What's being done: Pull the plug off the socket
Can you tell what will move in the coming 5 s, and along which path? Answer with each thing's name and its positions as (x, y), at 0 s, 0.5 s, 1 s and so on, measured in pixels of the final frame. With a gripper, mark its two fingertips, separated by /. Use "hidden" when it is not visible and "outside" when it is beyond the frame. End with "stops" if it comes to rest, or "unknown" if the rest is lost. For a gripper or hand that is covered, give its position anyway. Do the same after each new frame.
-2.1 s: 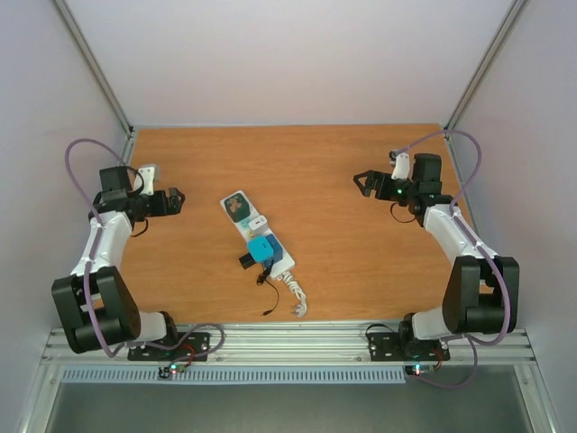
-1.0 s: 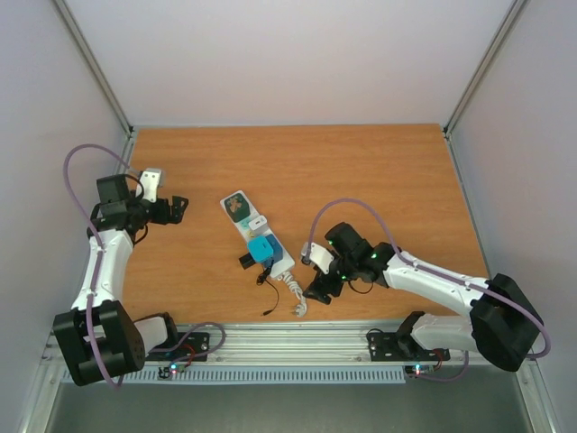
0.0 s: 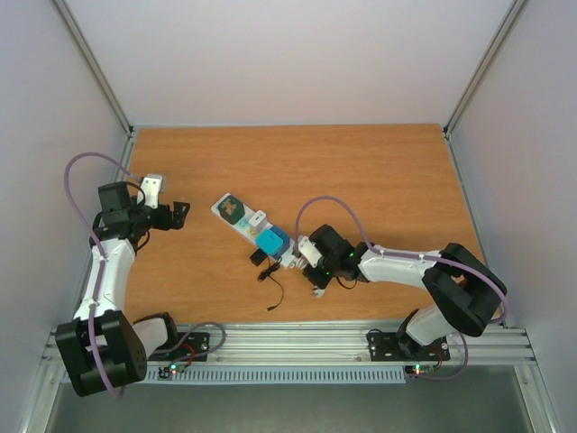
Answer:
white power strip: (255, 231) (268, 229) (278, 230) (279, 230) (279, 230) (279, 229) (279, 229) (279, 229) (280, 233) (280, 245) (279, 247)
dark green cube plug: (231, 209) (241, 214) (250, 216) (252, 216) (251, 217) (251, 226) (251, 226) (251, 226) (252, 231) (251, 241) (251, 245)
light blue square plug: (269, 242) (289, 239) (300, 238) (302, 238) (302, 238) (311, 226) (311, 226) (311, 226) (311, 230) (312, 243) (312, 246)
small white charger plug: (258, 220) (270, 220) (280, 221) (281, 221) (281, 221) (281, 217) (281, 217) (281, 217) (282, 222) (282, 233) (281, 236)
dark blue cube socket: (276, 242) (293, 238) (304, 237) (306, 236) (306, 236) (311, 223) (311, 223) (311, 223) (311, 228) (312, 240) (312, 243)
black adapter with cable: (264, 267) (282, 265) (294, 264) (296, 263) (296, 263) (311, 252) (311, 252) (311, 252) (311, 256) (311, 266) (310, 269)
robot's left gripper: (160, 200)/(190, 206) (183, 201)/(209, 215) (201, 202)/(223, 220) (211, 194)/(225, 218) (214, 200)/(226, 223) (218, 207)/(227, 230) (229, 211)/(234, 237) (252, 211)/(253, 241) (256, 219)/(255, 238) (256, 232)/(253, 251) (252, 230)/(250, 255)
robot's right gripper: (304, 271)/(306, 265) (327, 261)/(329, 255) (337, 264)/(344, 245) (331, 253)/(341, 226) (336, 259)/(345, 237) (351, 230)/(364, 208) (336, 204)/(345, 174) (322, 218)/(326, 186) (305, 231)/(305, 197) (287, 243)/(284, 209) (281, 251)/(276, 221)

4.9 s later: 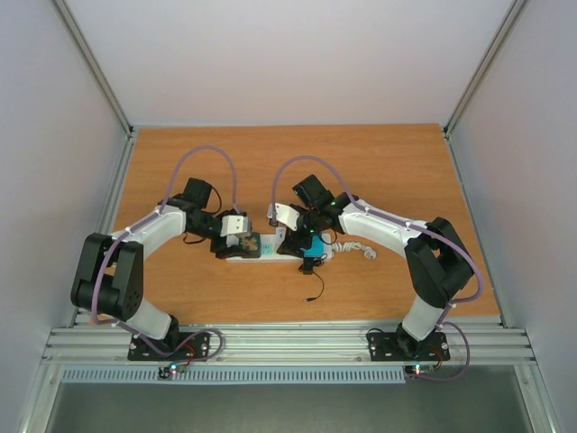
dark green cube plug: (251, 244) (250, 246) (250, 246) (250, 241) (239, 227) (212, 198) hidden hidden hidden hidden hidden
robot's left gripper: (253, 229)/(250, 254) (251, 236)/(249, 255) (250, 236)/(248, 256) (251, 231)/(250, 251) (237, 217)/(238, 237) (203, 183)/(211, 202) (171, 153)/(179, 171) (164, 153)/(167, 171) (164, 157)/(165, 175) (173, 151)/(177, 180) (187, 130)/(204, 161)
robot's right gripper: (281, 251)/(277, 221) (277, 246)/(273, 225) (276, 244)/(273, 227) (275, 243)/(271, 226) (275, 243)/(271, 226) (262, 231)/(259, 204) (264, 231)/(262, 201) (279, 238)/(279, 208) (282, 243)/(283, 212) (287, 240)/(290, 207) (302, 236)/(304, 201)

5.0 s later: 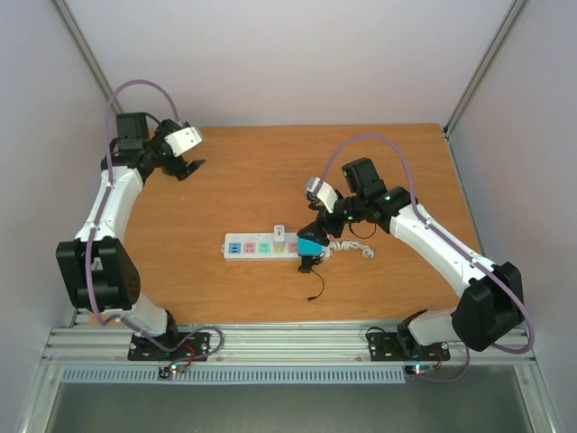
robot's left gripper: (188, 130)/(205, 161) (249, 198)/(254, 228) (269, 218)/(269, 247) (293, 228)/(289, 260) (300, 238)/(296, 263) (304, 239)/(301, 257) (306, 241)/(305, 253) (310, 241)/(309, 252) (310, 236)/(310, 248) (312, 230)/(312, 241) (311, 232)/(311, 240)
robot's right gripper: (302, 236)/(304, 202) (315, 257)/(314, 225) (316, 260)/(314, 229) (320, 245)/(319, 215) (320, 245)/(319, 217) (320, 245)/(319, 219) (322, 244)/(322, 219) (322, 244)/(322, 218) (326, 244)/(326, 217) (327, 249)/(326, 220) (321, 250)/(319, 220)

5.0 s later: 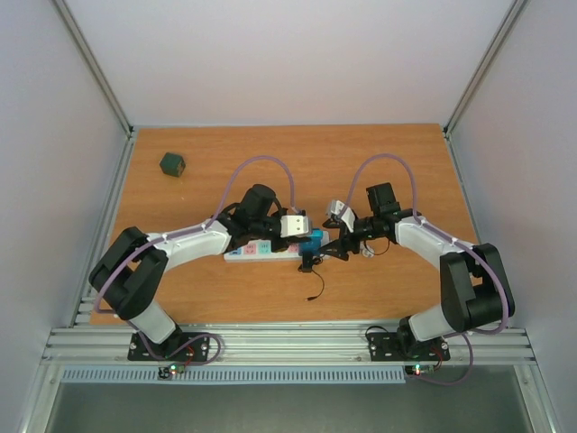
white power strip: (277, 246) (275, 247) (268, 248) (257, 249) (252, 250) stops
light blue square plug: (311, 235) (309, 236) (301, 239) (290, 240) (283, 240) (283, 239) (282, 238) (281, 233) (278, 229) (274, 228) (272, 235)
dark blue cube socket: (310, 243) (308, 244) (301, 246) (290, 247) (283, 247) stops
black adapter with cable: (309, 268) (308, 269) (302, 271) (292, 272) (287, 272) stops
robot's left gripper: (311, 232)/(311, 240) (309, 233)/(308, 239) (301, 235)/(301, 241) (283, 236)/(283, 242) (283, 238)/(283, 243) (283, 238)/(283, 243) (283, 238)/(283, 243) (282, 229)/(282, 235) (277, 226)/(277, 232) (273, 227)/(273, 232) (271, 233)/(271, 239)
robot's right gripper: (321, 250)/(319, 220) (311, 255)/(307, 225) (299, 257)/(295, 228) (287, 257)/(284, 229) (284, 255)/(282, 233) (285, 255)/(282, 233) (284, 255)/(282, 234) (284, 255)/(282, 234) (285, 258)/(282, 232) (280, 243)/(277, 213) (281, 247)/(277, 227)

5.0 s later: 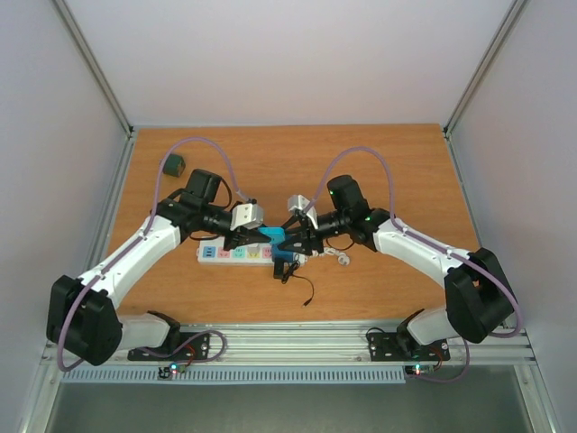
light blue square plug: (271, 235) (270, 236) (270, 236) (270, 236) (271, 236) (267, 229) (265, 222) (266, 217) (265, 215) (263, 215) (261, 218)
robot's left gripper: (271, 233)/(271, 239) (270, 235)/(270, 240) (263, 231)/(263, 241) (264, 233)/(264, 241) (266, 234)/(265, 239) (258, 225)/(258, 230) (259, 219)/(258, 224) (259, 216)/(259, 221) (258, 215)/(258, 219) (257, 215)/(258, 220) (257, 222)/(257, 227)
robot's right gripper: (280, 247)/(277, 230) (276, 243)/(275, 237) (278, 243)/(277, 238) (278, 244)/(277, 238) (278, 246)/(276, 234) (283, 240)/(282, 213) (273, 237)/(273, 206) (271, 237)/(271, 206) (270, 233)/(271, 205) (267, 229)/(269, 204) (265, 230)/(267, 204)

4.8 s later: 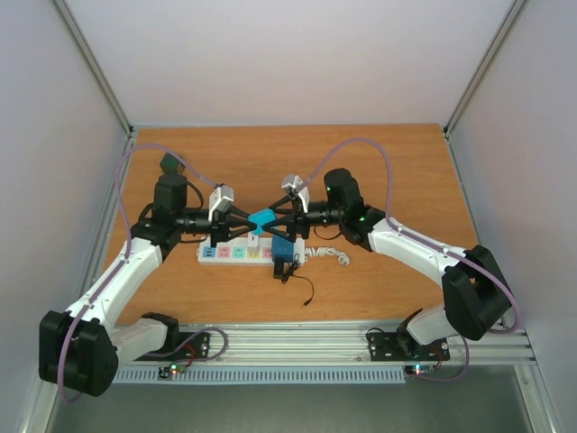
light blue square plug: (261, 220) (260, 215) (233, 179) hidden hidden hidden hidden hidden hidden (207, 173) (207, 173)
robot's left gripper: (257, 221)/(257, 226) (254, 214)/(255, 218) (227, 179)/(231, 182) (213, 169)/(217, 173) (206, 170)/(209, 173) (204, 167)/(207, 171) (203, 167)/(216, 182) (208, 160)/(229, 182) (221, 172)/(240, 198) (232, 197)/(245, 224) (237, 208)/(247, 234)
robot's right gripper: (266, 229)/(268, 203) (264, 225)/(265, 192) (270, 217)/(278, 182) (280, 220)/(288, 188) (283, 225)/(290, 195) (282, 228)/(290, 199) (282, 228)/(289, 199) (283, 233)/(289, 204) (286, 241)/(289, 211) (283, 250)/(283, 220) (279, 256)/(279, 228)

